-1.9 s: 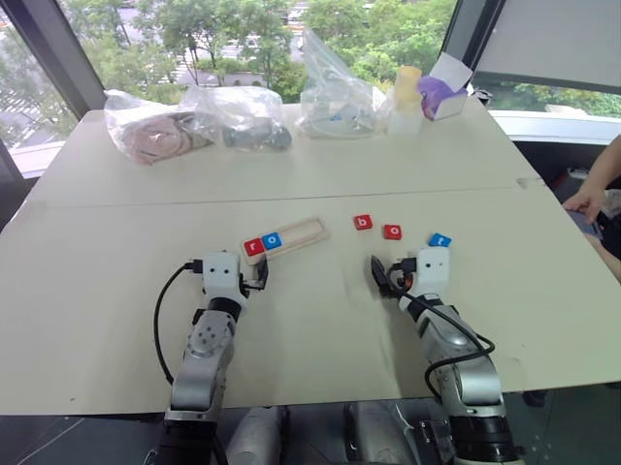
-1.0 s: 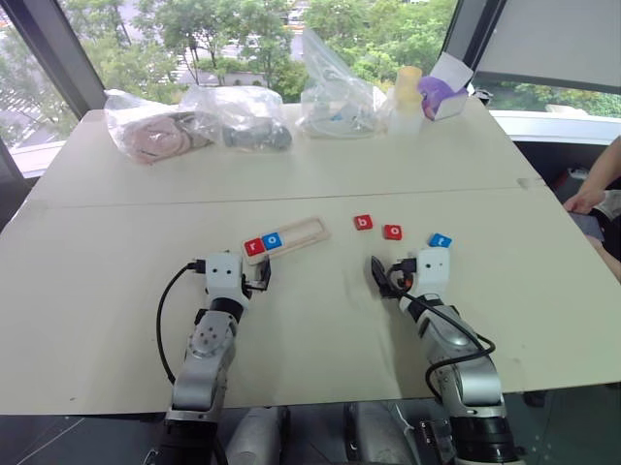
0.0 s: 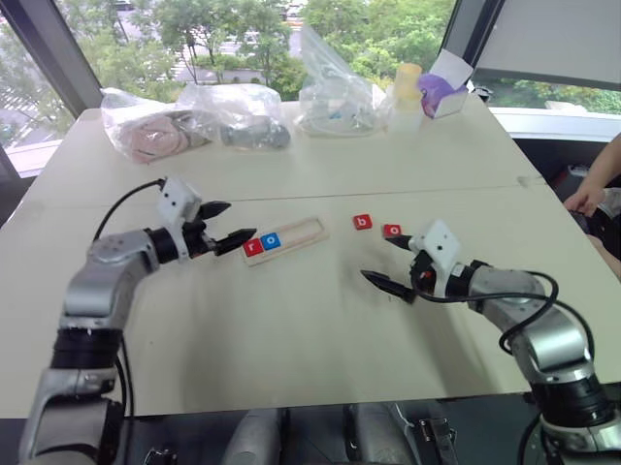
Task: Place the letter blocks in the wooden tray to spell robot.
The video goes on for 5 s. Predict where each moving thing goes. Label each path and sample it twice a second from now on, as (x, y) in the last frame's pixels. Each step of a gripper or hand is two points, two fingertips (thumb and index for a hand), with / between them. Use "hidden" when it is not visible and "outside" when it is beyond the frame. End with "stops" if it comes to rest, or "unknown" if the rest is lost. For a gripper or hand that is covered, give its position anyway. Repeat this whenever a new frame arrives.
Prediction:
wooden tray: (285, 240) (285, 240) (285, 240) (287, 240) (294, 250) (312, 275) (330, 299) (338, 309) (335, 309) stops
red letter r block: (253, 247) (253, 247) (253, 247) (255, 246) (262, 255) (278, 276) (294, 298) (301, 306) (298, 306) (293, 306) (292, 306)
blue letter o block: (272, 240) (272, 240) (272, 240) (273, 240) (281, 250) (298, 273) (315, 296) (322, 305) (319, 305) (314, 305) (313, 305)
left gripper: (231, 204)/(257, 230) (246, 234)/(252, 267) (254, 232)/(264, 264) (254, 234)/(264, 262) (261, 242)/(270, 271) (279, 263)/(285, 295) (297, 283)/(300, 320) (303, 289)/(305, 330) (301, 289)/(302, 331) (259, 293)/(262, 335) (225, 225)/(241, 261)
right gripper: (384, 238)/(360, 270) (367, 259)/(355, 306) (376, 254)/(362, 300) (377, 252)/(362, 298) (379, 251)/(362, 297) (379, 253)/(362, 298) (380, 254)/(363, 299) (380, 254)/(363, 299) (378, 252)/(362, 297) (366, 240)/(350, 284) (365, 209)/(340, 235)

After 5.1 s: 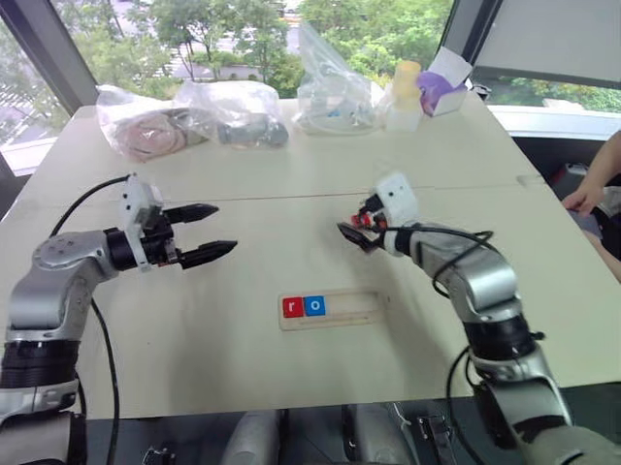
red letter b block: (360, 221) (360, 221) (354, 222) (389, 223) (426, 301) (425, 298) (426, 299) (426, 299) (420, 295) (388, 288) (350, 292)
left gripper: (219, 208)/(238, 242) (248, 220)/(262, 263) (250, 240)/(258, 290) (274, 277)/(274, 329) (291, 291)/(290, 348) (294, 294)/(293, 350) (294, 293)/(294, 348) (288, 293)/(290, 349) (286, 292)/(290, 348) (284, 294)/(289, 350) (283, 297)/(285, 354)
right gripper: (366, 202)/(338, 224) (361, 205)/(337, 229) (356, 212)/(343, 227) (387, 209)/(376, 227) (432, 285)/(412, 301) (436, 268)/(408, 293) (431, 256)/(419, 297) (424, 270)/(427, 312) (414, 275)/(418, 308) (383, 278)/(385, 299) (346, 281)/(348, 303)

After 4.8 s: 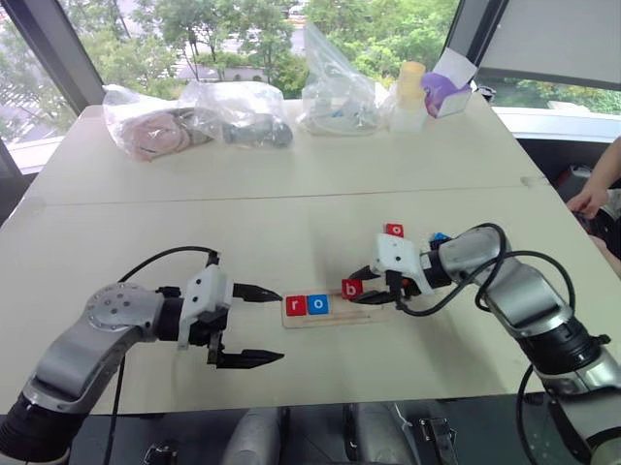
red letter b block: (352, 289) (346, 296) (342, 300) stops
red letter o block: (394, 231) (393, 231) (392, 231) (392, 231) (392, 230) (391, 230) (390, 230) (399, 248) (410, 270) (418, 289) (419, 290)
left gripper: (283, 298)/(285, 356) (282, 295)/(285, 351) (281, 292)/(286, 347) (281, 290)/(287, 345) (282, 290)/(289, 344) (284, 290)/(291, 345) (286, 291)/(293, 346) (290, 291)/(297, 347) (294, 292)/(301, 348) (298, 291)/(305, 346) (299, 289)/(305, 344)
right gripper: (347, 279)/(349, 300) (343, 285)/(345, 308) (340, 288)/(341, 314) (335, 284)/(336, 325) (343, 271)/(340, 310) (367, 240)/(353, 269) (391, 209)/(367, 229) (401, 232)/(379, 250) (414, 257)/(395, 273) (427, 272)/(405, 290) (432, 254)/(408, 288)
human hand: (587, 217)/(568, 206) (581, 215)/(566, 205) (578, 212)/(565, 204) (584, 214)/(565, 204) (584, 214)/(565, 204) (580, 211)/(564, 203) (576, 207)/(564, 201) (576, 209)/(563, 202) (576, 210)/(564, 204) (575, 210)/(563, 203) (581, 212)/(568, 205)

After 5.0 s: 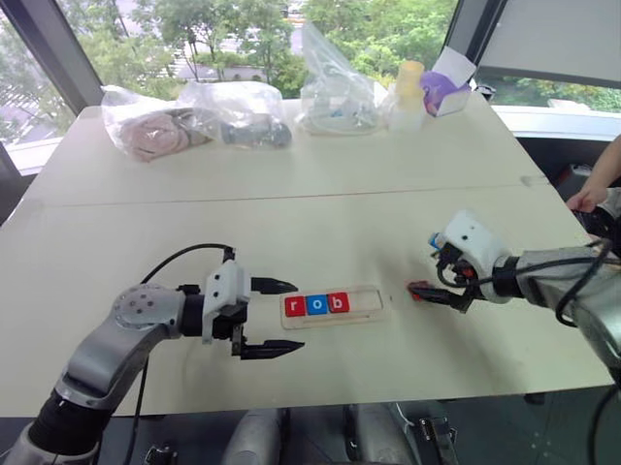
red letter o block: (419, 290) (419, 290) (416, 288) (388, 294) (364, 299) (361, 299) stops
right gripper: (432, 254)/(408, 288) (417, 272)/(417, 314) (415, 278)/(416, 299) (386, 284)/(387, 306) (361, 288)/(362, 311) (358, 288)/(359, 310) (355, 283)/(357, 316) (363, 269)/(361, 310) (427, 222)/(403, 244) (454, 218)/(420, 230) (452, 232)/(425, 237)

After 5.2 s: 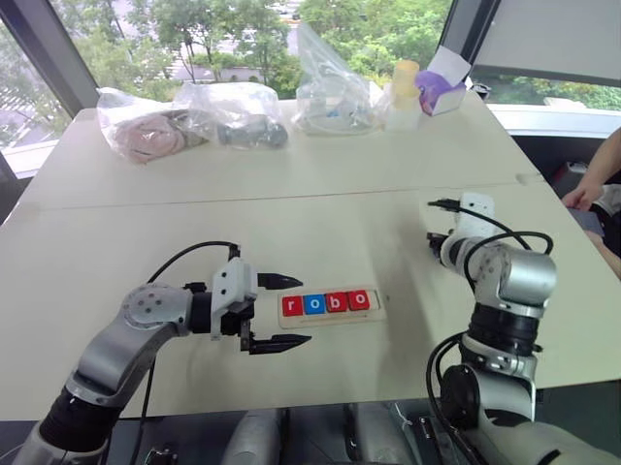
blue letter t block: hidden hidden (430, 294) (428, 292) (428, 292) (405, 296) (388, 299) (381, 299) (376, 299) stops
right gripper: (449, 234)/(429, 236) (443, 245)/(416, 256) (438, 255)/(404, 276) (443, 270)/(436, 308) (431, 271)/(428, 312) (407, 283)/(407, 309) (388, 288)/(390, 310) (381, 287)/(383, 309) (375, 287)/(378, 312) (373, 280)/(378, 316) (380, 265)/(383, 304)

